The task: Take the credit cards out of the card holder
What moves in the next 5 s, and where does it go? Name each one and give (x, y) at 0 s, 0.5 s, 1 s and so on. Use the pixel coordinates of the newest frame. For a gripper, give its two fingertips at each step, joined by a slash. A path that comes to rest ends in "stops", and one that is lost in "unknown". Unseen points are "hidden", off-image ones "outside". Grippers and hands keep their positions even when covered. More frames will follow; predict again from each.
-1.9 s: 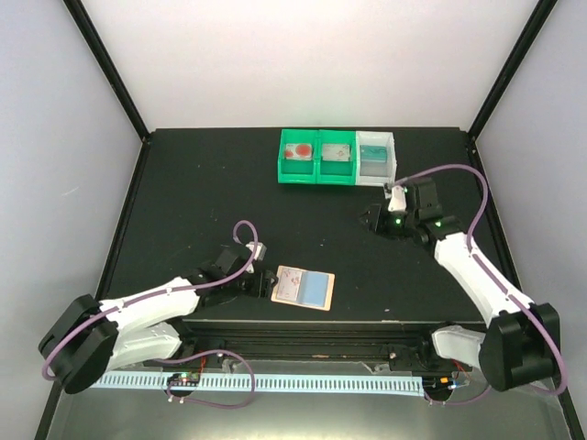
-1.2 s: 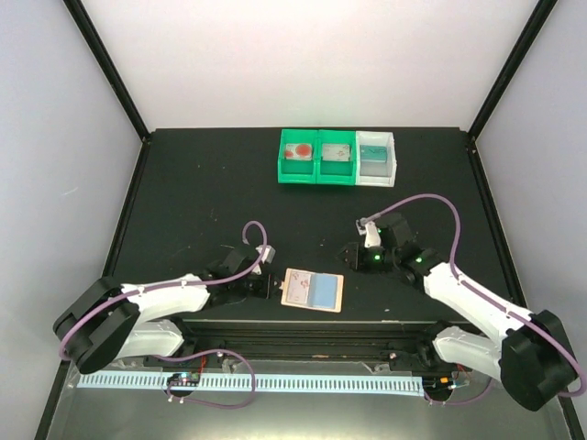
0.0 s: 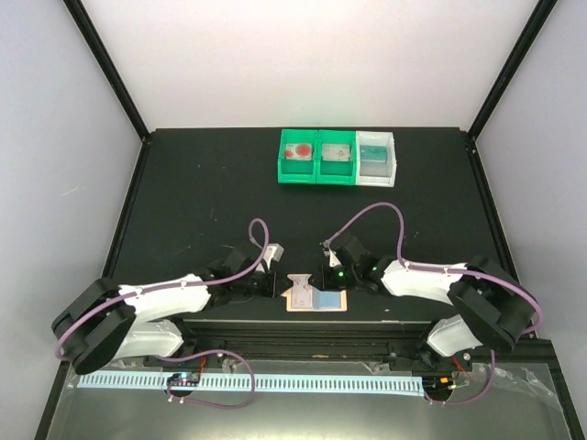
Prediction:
pale pink patterned credit card: (302, 291) (302, 291) (302, 291) (302, 291) (302, 291) (303, 291) (306, 291) (309, 290) (312, 290) stops
robot's right gripper: (309, 282)/(313, 282) (310, 285)/(315, 286) (308, 285)/(312, 286) (310, 285)/(314, 285) (309, 285)/(313, 286) (311, 286)/(311, 286) (314, 281)/(314, 281) (319, 282)/(319, 282) (320, 281)/(322, 282) (317, 282)/(319, 282) (321, 278)/(321, 278)

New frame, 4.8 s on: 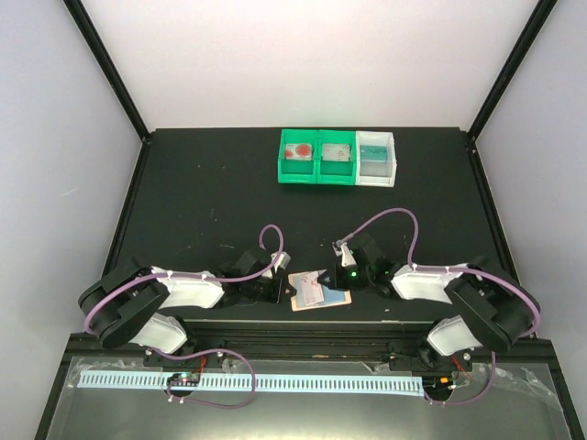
pale pink patterned credit card: (311, 288) (315, 282) (319, 276) (311, 270) (312, 269) (308, 277) (306, 297) (305, 304) (305, 304) (307, 293) (325, 240)
robot's left gripper: (294, 292)/(295, 293) (292, 293)/(294, 293) (293, 282)/(305, 283) (299, 276)/(307, 276) (304, 276)/(304, 276) (300, 286)/(300, 286) (296, 305)/(296, 305) (294, 310)/(294, 310) (295, 310)/(295, 310) (293, 295)/(296, 307) (274, 270)/(293, 286)
robot's right gripper: (319, 280)/(319, 280) (329, 274)/(329, 274) (327, 267)/(327, 267) (321, 263)/(321, 263) (322, 261)/(322, 261) (322, 257)/(326, 254) (318, 275)/(322, 269) (315, 289)/(318, 282) (316, 292)/(316, 290) (316, 285)/(316, 285) (334, 230)/(334, 230)

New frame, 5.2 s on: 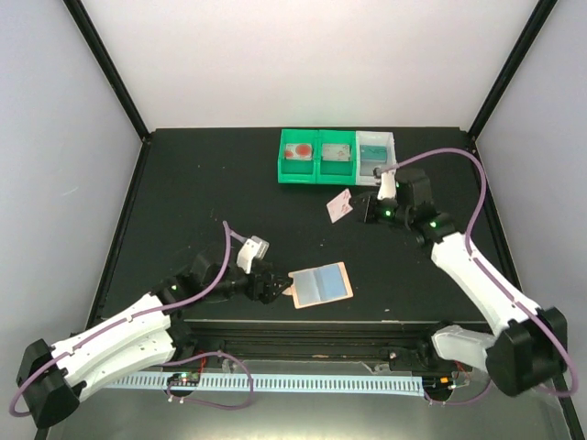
pale pink patterned credit card: (339, 205) (341, 163) (337, 140) (333, 145) (333, 145) (333, 146) (333, 146) (334, 148) (335, 151) stops
robot's left gripper: (271, 267)/(292, 281) (268, 278)/(293, 284) (266, 270)/(291, 273) (268, 268)/(290, 271) (270, 266)/(291, 270) (271, 268)/(292, 272) (272, 269)/(292, 273) (274, 269)/(293, 273) (275, 271)/(294, 275) (277, 273)/(293, 275) (280, 278)/(295, 279)
robot's right gripper: (351, 201)/(351, 201) (351, 159)/(351, 159) (347, 134)/(347, 134) (340, 143)/(340, 143) (340, 141)/(340, 141) (339, 138)/(343, 140) (341, 135)/(348, 139) (338, 132)/(338, 132) (342, 146)/(342, 146) (344, 145)/(344, 145) (352, 164)/(358, 166)

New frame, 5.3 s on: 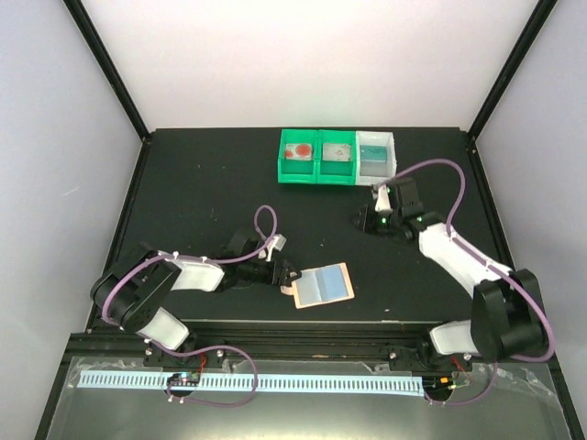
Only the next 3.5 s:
robot's left gripper: (289, 274)/(300, 275) (300, 278)/(300, 277) (295, 272)/(302, 271) (287, 289)/(300, 288) (303, 288)/(304, 288) (294, 278)/(294, 277) (267, 250)/(293, 256) (225, 225)/(250, 244)
robot's right gripper: (350, 219)/(358, 221) (320, 270)/(328, 270) (316, 281)/(328, 279) (334, 281)/(346, 279) (337, 280)/(346, 280) (336, 282)/(346, 281) (338, 253)/(358, 251) (370, 235)/(402, 233)

